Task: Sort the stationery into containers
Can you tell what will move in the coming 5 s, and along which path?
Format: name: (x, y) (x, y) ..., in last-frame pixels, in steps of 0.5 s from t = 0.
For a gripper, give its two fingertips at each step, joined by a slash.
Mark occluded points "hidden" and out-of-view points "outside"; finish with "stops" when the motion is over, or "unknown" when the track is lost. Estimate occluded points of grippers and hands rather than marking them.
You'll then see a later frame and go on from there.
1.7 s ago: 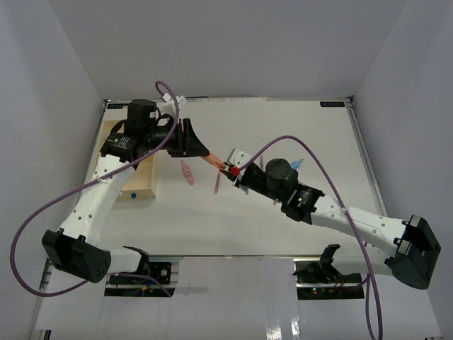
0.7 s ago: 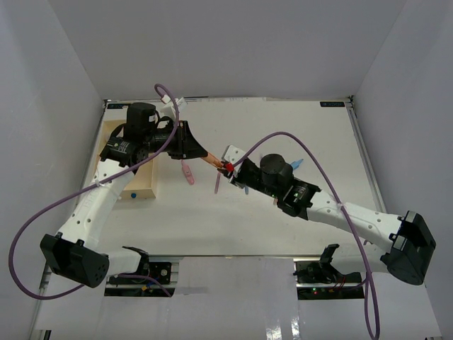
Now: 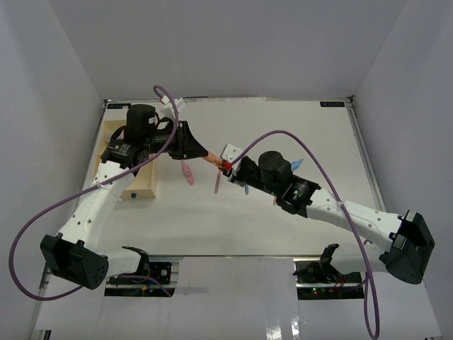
orange highlighter: (213, 159) (214, 162) (215, 166) (215, 166) (215, 166) (202, 161) (148, 156) hidden hidden hidden hidden
robot's left gripper: (206, 153)/(209, 153) (207, 156)/(209, 156) (208, 161)/(210, 161) (209, 162)/(212, 163) (209, 160)/(212, 161) (202, 157)/(205, 158) (145, 155)/(148, 153) (107, 160)/(110, 157) (94, 170)/(95, 166) (98, 177)/(101, 169) (93, 180)/(101, 159)
robot's right gripper: (218, 166)/(221, 161) (217, 167)/(220, 162) (219, 170)/(221, 165) (220, 171)/(222, 165) (219, 171)/(222, 162) (222, 172)/(236, 146) (236, 194)/(251, 173) (240, 202)/(255, 183) (241, 203)/(256, 183) (241, 203)/(256, 184) (242, 198)/(259, 181)

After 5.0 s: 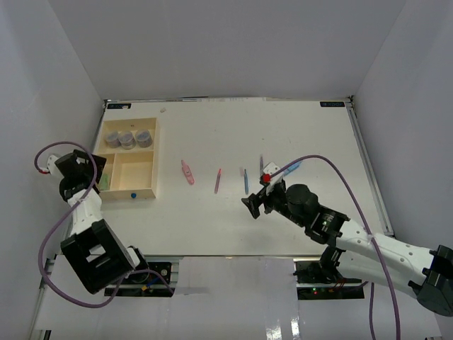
blue highlighter: (293, 166) (293, 166) (293, 166) (293, 166) (290, 164) (287, 156) (287, 155) hidden hidden hidden hidden
robot's left gripper: (93, 180)/(101, 159) (134, 158)/(153, 147) (159, 161)/(180, 158) (163, 163)/(184, 161) (163, 163)/(184, 162) (163, 164)/(184, 162) (163, 164)/(184, 162) (163, 164)/(184, 162) (163, 164)/(184, 162) (163, 164)/(184, 162) (174, 163)/(193, 163)
robot's right gripper: (242, 198)/(259, 181) (276, 170)/(299, 171) (280, 156)/(299, 162) (283, 163)/(297, 169) (286, 161)/(293, 165) (286, 152)/(291, 154) (282, 154)/(291, 156) (281, 159)/(290, 160) (283, 162)/(289, 162) (286, 166)/(291, 166) (274, 152)/(279, 150)

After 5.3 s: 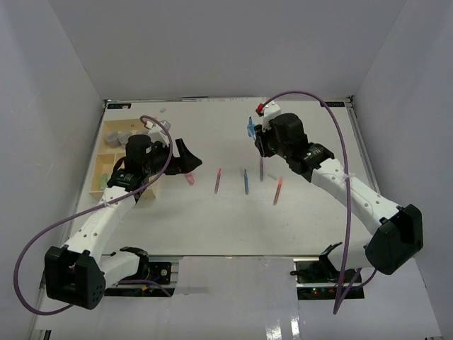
blue highlighter: (252, 130) (230, 137) (228, 141) (225, 143) (226, 146) (226, 148) (227, 150) (231, 150) (228, 153) (225, 155) (223, 156)
robot's left gripper: (184, 162)/(201, 161) (211, 164)/(226, 161) (214, 156)/(229, 150) (207, 150)/(223, 143) (204, 146)/(219, 139) (205, 150)/(220, 143) (201, 153)/(218, 148) (195, 150)/(214, 149) (200, 135)/(218, 137) (210, 148)/(222, 150) (212, 149)/(221, 150)
robot's right gripper: (257, 143)/(262, 140) (236, 148)/(240, 144) (233, 152)/(237, 148) (234, 155)/(238, 151) (233, 161)/(237, 157) (232, 159)/(236, 155) (234, 161)/(238, 156) (234, 158)/(238, 152) (232, 163)/(235, 157) (227, 160)/(230, 154) (226, 162)/(229, 156)

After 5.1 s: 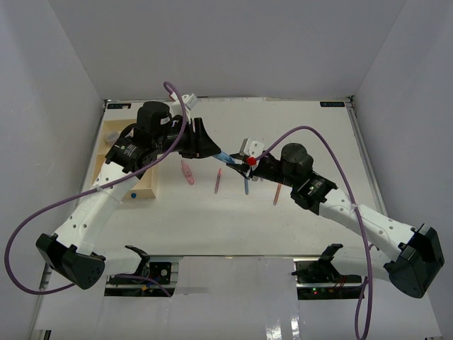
blue highlighter: (223, 157) (223, 157) (223, 157) (223, 158) (223, 158) (223, 158) (222, 155) (220, 147) (223, 152) (225, 154) (225, 155)
robot's left gripper: (213, 149)/(221, 150) (216, 150)/(219, 151) (217, 152)/(219, 152) (217, 153)/(220, 153) (217, 153)/(220, 153) (217, 153)/(219, 153) (216, 154)/(220, 154) (220, 164)/(224, 165) (209, 162)/(219, 163) (201, 153)/(212, 153) (208, 148)/(218, 148)
robot's right gripper: (226, 162)/(229, 156) (226, 162)/(229, 156) (227, 163)/(229, 157) (227, 163)/(229, 157) (227, 162)/(229, 157) (226, 163)/(228, 157) (225, 162)/(227, 156) (221, 149)/(223, 143) (226, 158)/(228, 152) (230, 160)/(232, 154) (229, 161)/(231, 155)

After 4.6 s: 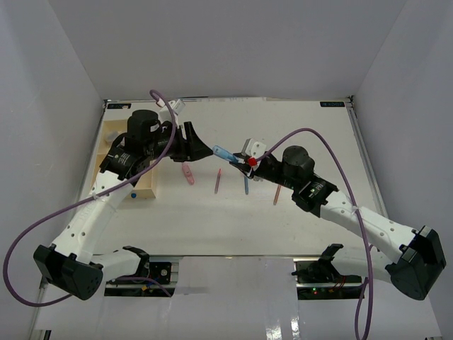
blue highlighter: (226, 154) (225, 156) (223, 157) (223, 157) (223, 157) (196, 155) (161, 153) (127, 159) hidden hidden (104, 176)
robot's left gripper: (202, 152)/(213, 152) (209, 148)/(218, 148) (213, 148)/(219, 148) (214, 149)/(219, 150) (216, 150)/(218, 150) (210, 149)/(213, 149) (156, 150)/(159, 149) (109, 160)/(112, 157) (93, 164)/(94, 161) (94, 170)/(96, 167) (98, 174)/(99, 171)
robot's right gripper: (230, 160)/(232, 155) (229, 161)/(231, 155) (228, 163)/(230, 157) (227, 163)/(230, 157) (227, 163)/(230, 157) (227, 174)/(239, 150) (242, 183)/(258, 164) (244, 195)/(259, 177) stops

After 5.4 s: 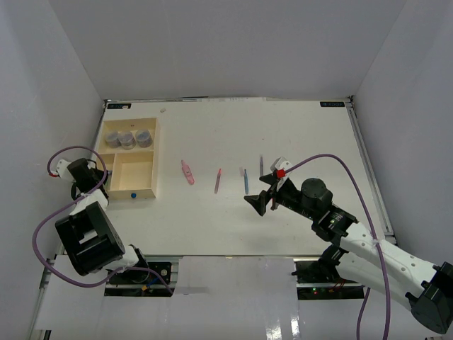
pink highlighter: (188, 172) (188, 172) (188, 172) (188, 172) (188, 172) (188, 172) (188, 172) (188, 172) (194, 171) (199, 163) (204, 158)
robot's left gripper: (99, 175)/(100, 172) (98, 180)/(103, 168) (97, 183)/(105, 164) (114, 158)/(130, 143) (141, 166)/(161, 158) (139, 167)/(160, 159) (139, 167)/(160, 159) (139, 167)/(160, 159) (141, 167)/(162, 159) (154, 164)/(173, 158) (173, 162)/(187, 155)
robot's right gripper: (244, 196)/(259, 178) (245, 196)/(259, 178) (246, 197)/(260, 180) (235, 190)/(251, 175) (200, 187)/(217, 173) (190, 187)/(205, 177) (188, 182)/(198, 176) (192, 180)/(197, 177) (204, 183)/(207, 180) (208, 174)/(212, 171) (213, 168)/(217, 165)

